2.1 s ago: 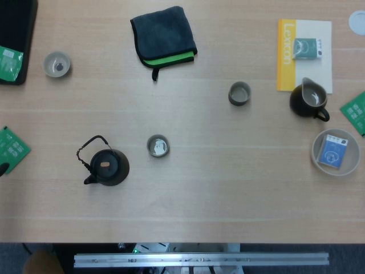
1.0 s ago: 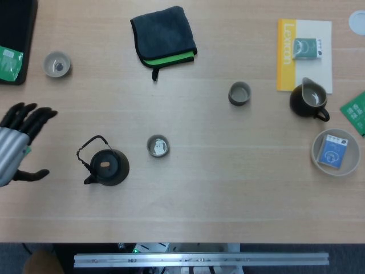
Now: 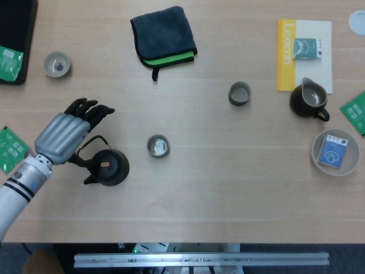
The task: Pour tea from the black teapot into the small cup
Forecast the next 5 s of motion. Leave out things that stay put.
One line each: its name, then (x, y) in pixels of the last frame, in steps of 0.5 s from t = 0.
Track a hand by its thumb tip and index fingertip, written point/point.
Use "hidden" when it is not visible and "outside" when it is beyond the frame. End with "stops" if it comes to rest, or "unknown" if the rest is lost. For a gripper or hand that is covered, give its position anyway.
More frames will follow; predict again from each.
black teapot: (107, 166) (107, 166) (107, 166) (102, 155) (94, 139) (92, 136) (92, 136) (92, 137) (91, 141) (89, 143) (92, 150)
five-fingered robot hand: (96, 163)/(113, 110) (97, 154)/(112, 102) (98, 146)/(109, 95) (91, 132)/(97, 82) (77, 118)/(78, 68) (64, 126)/(68, 77) (74, 130)/(76, 92) (98, 125)/(90, 108) (90, 123)/(75, 115) (76, 129)/(60, 123) (73, 145)/(57, 140)

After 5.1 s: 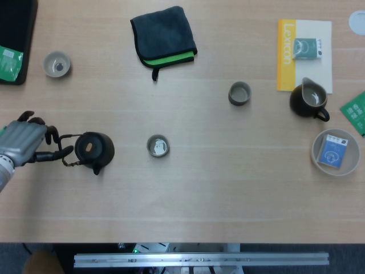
black teapot: (92, 151) (95, 154) (95, 154) (97, 153) (103, 148) (109, 139) (111, 135) stops
five-fingered robot hand: (72, 147)/(57, 142) (66, 164)/(61, 146) (55, 175)/(72, 136) (70, 173)/(91, 131) (85, 167)/(104, 125) (96, 156)/(114, 112) (103, 140)/(120, 94) (106, 131)/(119, 89) (117, 142)/(125, 108) (144, 163)/(149, 130) (145, 167)/(150, 134)

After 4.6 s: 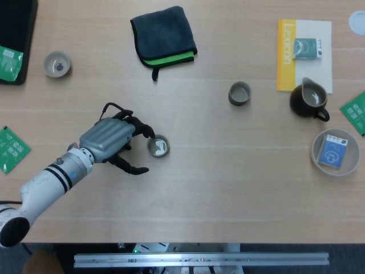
black teapot: (112, 134) (112, 134) (107, 135) (105, 134) (105, 134) (105, 135) (105, 137) (105, 138) stops
five-fingered robot hand: (148, 170)/(153, 137) (144, 166)/(149, 134) (135, 155)/(137, 124) (131, 134)/(126, 104) (124, 119)/(111, 95) (121, 119)/(104, 104) (123, 124)/(105, 112) (128, 131)/(110, 121) (132, 139)/(112, 130) (129, 144)/(108, 135) (121, 154)/(102, 136)

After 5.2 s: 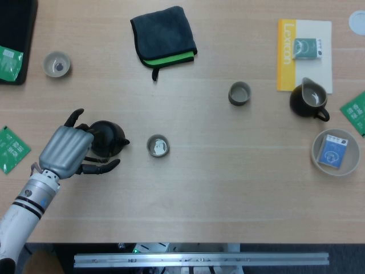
black teapot: (106, 140) (106, 140) (106, 140) (106, 140) (106, 140) (106, 140) (106, 142) (105, 147) (106, 149) (106, 156) (97, 142)
five-fingered robot hand: (119, 160)/(101, 135) (117, 164)/(103, 138) (119, 169)/(105, 145) (120, 171)/(106, 149) (118, 171)/(104, 149) (116, 173)/(102, 152) (115, 176)/(99, 163) (117, 179)/(95, 173) (123, 172)/(94, 172) (126, 155)/(104, 157) (121, 136)/(98, 140)

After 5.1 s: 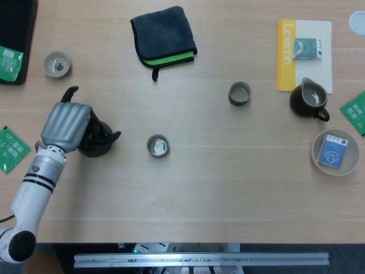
black teapot: (95, 138) (94, 125) (95, 120) (98, 120) (117, 128) (126, 131) (128, 132) (130, 134) (135, 136) (135, 134) (134, 131)
five-fingered robot hand: (120, 132)/(96, 136) (113, 112)/(93, 122) (111, 108)/(95, 118) (115, 111)/(100, 119) (137, 125)/(121, 129) (147, 130)/(132, 134) (149, 131)/(135, 135) (152, 134)/(139, 137) (157, 136)/(143, 140) stops

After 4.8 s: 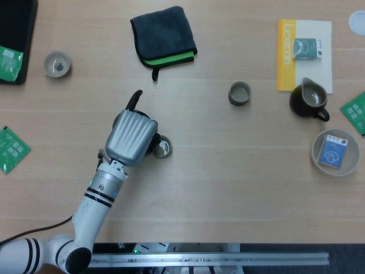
black teapot: (135, 132) (134, 131) (133, 129) (133, 128) (133, 127) (135, 128) (139, 135) (125, 116) (108, 112) (100, 117) (98, 118)
five-fingered robot hand: (159, 135)/(145, 139) (158, 135)/(145, 140) (158, 137)/(144, 141) (158, 137)/(145, 141) (158, 138)/(146, 142) (160, 138)/(147, 141) (160, 138)/(147, 141) (143, 115)/(128, 118) (122, 107)/(107, 112) (114, 111)/(99, 118) (112, 111)/(96, 118)

